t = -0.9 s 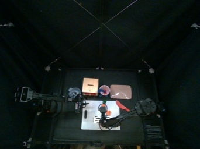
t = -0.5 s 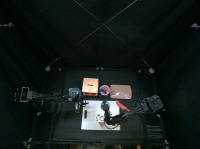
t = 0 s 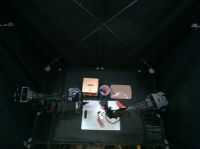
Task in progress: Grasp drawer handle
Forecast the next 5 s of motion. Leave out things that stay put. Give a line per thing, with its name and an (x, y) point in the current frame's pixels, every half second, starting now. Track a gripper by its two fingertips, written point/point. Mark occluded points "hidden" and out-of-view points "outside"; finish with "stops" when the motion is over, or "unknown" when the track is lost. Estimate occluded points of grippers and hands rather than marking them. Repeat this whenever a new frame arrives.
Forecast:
robot's left gripper: (89, 98)/(88, 104) (87, 97)/(88, 103) (87, 97)/(87, 103) (87, 97)/(87, 103) (87, 97)/(87, 103) (87, 99)/(87, 105) (86, 98)/(88, 103) (86, 96)/(90, 99) (88, 95)/(92, 97) (89, 93)/(93, 95) (89, 94)/(93, 94)
robot's right gripper: (97, 113)/(103, 109) (99, 111)/(104, 106) (99, 109)/(103, 104) (99, 109)/(103, 104) (98, 109)/(102, 104) (96, 107)/(100, 102) (95, 97)/(95, 96) (94, 88)/(94, 88) (91, 83)/(92, 83) (93, 82)/(93, 81) (93, 82)/(93, 82)

